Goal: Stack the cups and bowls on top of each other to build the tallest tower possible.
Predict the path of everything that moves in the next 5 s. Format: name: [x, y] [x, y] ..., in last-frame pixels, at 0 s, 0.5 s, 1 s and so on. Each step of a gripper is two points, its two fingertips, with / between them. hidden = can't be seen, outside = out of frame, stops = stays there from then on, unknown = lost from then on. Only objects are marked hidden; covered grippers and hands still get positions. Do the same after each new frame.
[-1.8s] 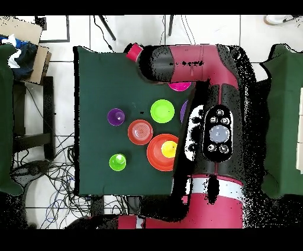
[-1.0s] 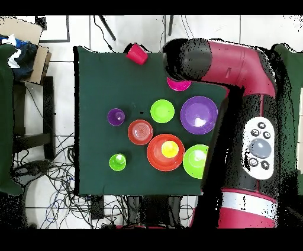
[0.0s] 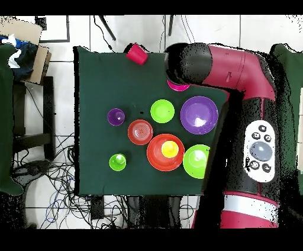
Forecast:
gripper: [191, 55]/[200, 63] [192, 51]/[201, 59] [192, 53]/[200, 60] [189, 58]/[197, 64] [186, 64]/[195, 70] [188, 67]/[196, 73] [188, 68]/[196, 74] [184, 68]/[193, 74] [180, 68]/[189, 73] stops

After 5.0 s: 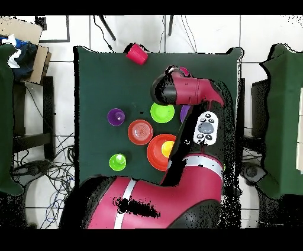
gripper: [181, 68]/[189, 73] [180, 72]/[188, 77] [179, 73]/[187, 78] [179, 75]/[187, 79] [180, 77]/[187, 82] [181, 79]/[189, 83] [181, 79]/[189, 83] [183, 79]/[190, 83] [189, 75]/[197, 80] [194, 73]/[202, 78] [193, 74]/[201, 80]

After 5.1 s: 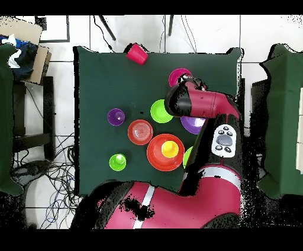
pink bowl: [181, 80] [181, 80] [181, 80] [181, 80] [181, 80] [181, 80] [182, 82] [180, 87] stops
gripper: [193, 74]/[201, 80] [192, 75]/[200, 80] [190, 73]/[197, 79] [187, 72]/[195, 77] [185, 73]/[193, 79] [181, 79]/[188, 85] [176, 85]/[184, 90] [175, 88]/[182, 93] [175, 88]/[182, 93] [176, 87]/[183, 92] [180, 80]/[187, 85]

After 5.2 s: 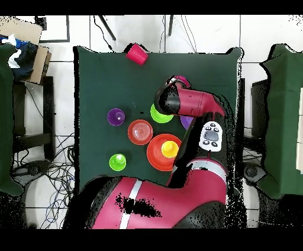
pink bowl: [179, 85] [180, 75] [182, 78] stops
gripper: [181, 78]/[188, 84] [183, 74]/[191, 80] [184, 72]/[191, 78] [185, 73]/[192, 79] [192, 75]/[199, 81] [193, 77]/[200, 83] [193, 78]/[199, 84] [192, 77]/[199, 83] [190, 73]/[197, 79] [187, 73]/[193, 79] [185, 73]/[192, 79]

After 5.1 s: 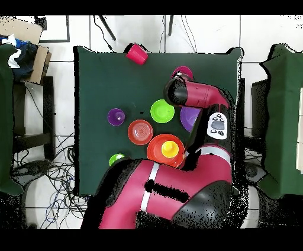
pink bowl: [182, 77] [182, 77] [177, 76] [173, 76] hidden hidden hidden hidden hidden hidden hidden
gripper: [185, 73]/[192, 79] [185, 74]/[191, 79] [184, 72]/[191, 77] [184, 68]/[192, 74] [187, 61]/[195, 68] [182, 59]/[189, 66] [175, 58]/[182, 65] [174, 59]/[181, 66] stops

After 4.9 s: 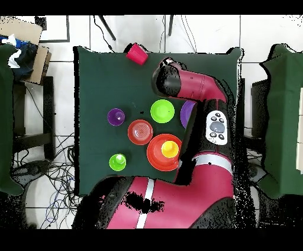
gripper: [173, 61]/[180, 67] [172, 61]/[179, 68] [166, 61]/[173, 67] [156, 61]/[164, 68] [155, 62]/[162, 68] [157, 63]/[164, 69] [157, 63]/[164, 69] [158, 64]/[165, 70] [164, 64]/[171, 71] stops

